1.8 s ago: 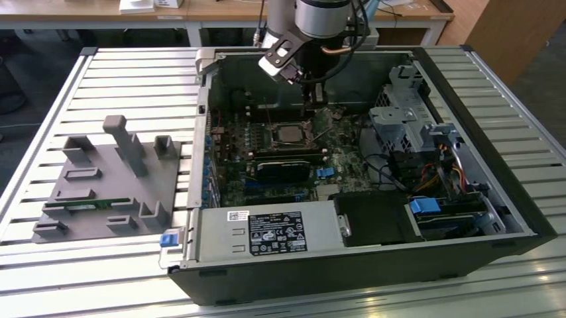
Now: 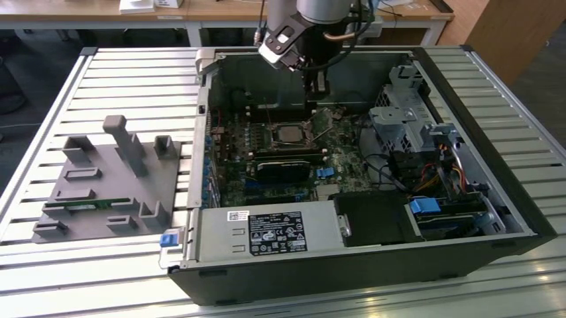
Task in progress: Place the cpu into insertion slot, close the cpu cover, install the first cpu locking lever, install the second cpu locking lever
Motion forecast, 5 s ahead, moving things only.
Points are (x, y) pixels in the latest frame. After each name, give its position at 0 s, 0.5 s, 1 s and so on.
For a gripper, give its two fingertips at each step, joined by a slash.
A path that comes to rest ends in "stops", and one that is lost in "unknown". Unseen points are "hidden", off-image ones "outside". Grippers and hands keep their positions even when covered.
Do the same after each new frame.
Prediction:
gripper: (309, 114)/(309, 114) (309, 111)/(309, 111) (310, 113)/(310, 113) (312, 114)/(312, 114) (318, 115)/(318, 115) (322, 116)/(322, 116) (325, 118)/(324, 118) (325, 120)/(325, 120) (326, 119)/(326, 119) stops

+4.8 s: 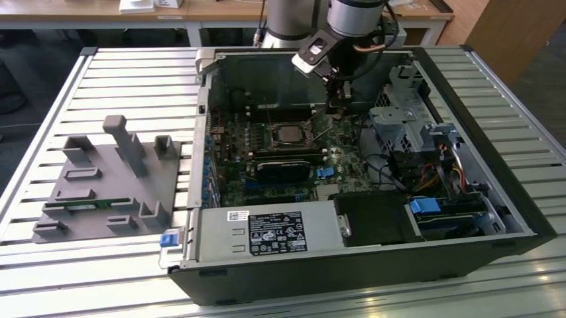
gripper: (329, 119)/(329, 118) (331, 119)/(331, 119) (332, 119)/(332, 119) (334, 119)/(334, 119) (335, 119)/(335, 119) (337, 119)/(337, 119) (339, 119)/(339, 119) (341, 119)/(341, 119) (341, 121)/(340, 121) (339, 123)/(339, 122) (335, 123)/(335, 123)

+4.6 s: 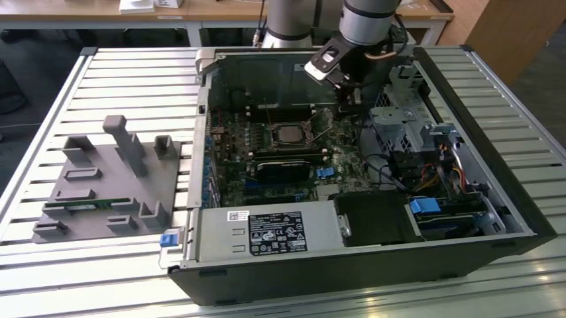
gripper: (338, 123)/(338, 122) (335, 123)/(335, 123) (333, 123)/(333, 123) (332, 123)/(332, 123) (332, 123)/(332, 123) (331, 124)/(331, 123) (330, 124)/(330, 123) (329, 124)/(329, 123) (327, 124)/(327, 124) stops

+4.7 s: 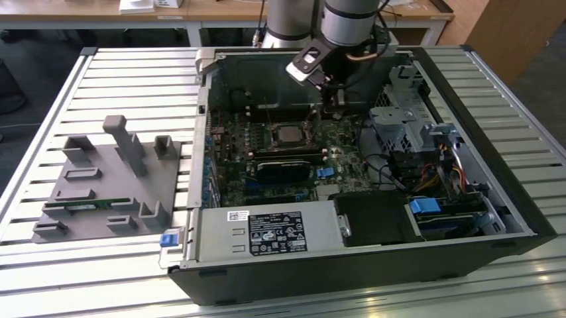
metal CPU socket cover: (312, 121) (311, 121) (309, 122) (304, 125) (299, 128) (295, 131) (290, 134) stops
gripper: (325, 124)/(324, 124) (323, 124)/(323, 124) (321, 124)/(321, 124) (319, 124)/(319, 124) (317, 124)/(317, 124) (314, 124)/(314, 124) (311, 125)/(311, 124) (309, 126)/(309, 125) (308, 128)/(308, 128) (303, 128)/(303, 128) (300, 129)/(300, 129)

